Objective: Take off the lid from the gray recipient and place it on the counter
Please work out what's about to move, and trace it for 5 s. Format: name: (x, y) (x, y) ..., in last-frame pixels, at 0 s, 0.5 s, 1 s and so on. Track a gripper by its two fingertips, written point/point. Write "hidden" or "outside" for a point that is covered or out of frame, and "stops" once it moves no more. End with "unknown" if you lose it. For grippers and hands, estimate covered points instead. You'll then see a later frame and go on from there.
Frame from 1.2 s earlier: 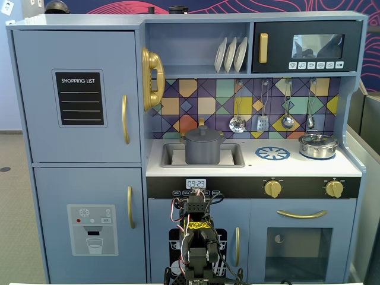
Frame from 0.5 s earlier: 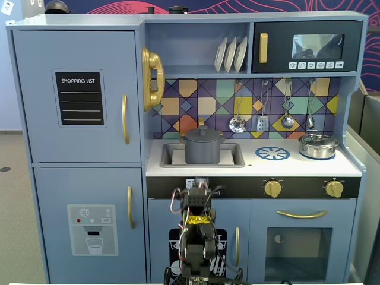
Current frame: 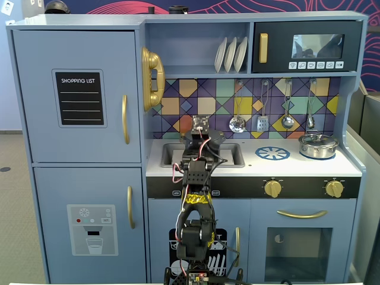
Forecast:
gray pot lid: (202, 134) (202, 134) (202, 134) (202, 134) (202, 133) (200, 127) (224, 122) (244, 130) (262, 143) (270, 155) (273, 156)
black robot gripper: (200, 134)/(205, 134) (199, 128)/(211, 128) (198, 129)/(212, 129) (199, 130)/(210, 130) (200, 129)/(205, 129) (198, 122)/(203, 122) (220, 117)/(226, 118) (243, 124)/(248, 126) (262, 137)/(267, 139) (269, 149)/(275, 152) (265, 154)/(273, 157)

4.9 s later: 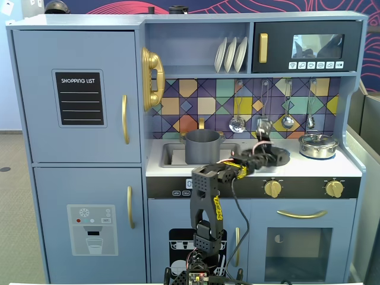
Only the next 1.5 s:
black robot gripper: (271, 151)/(279, 154) (243, 167)/(250, 170) (215, 184)/(220, 185) (199, 194)/(202, 194)

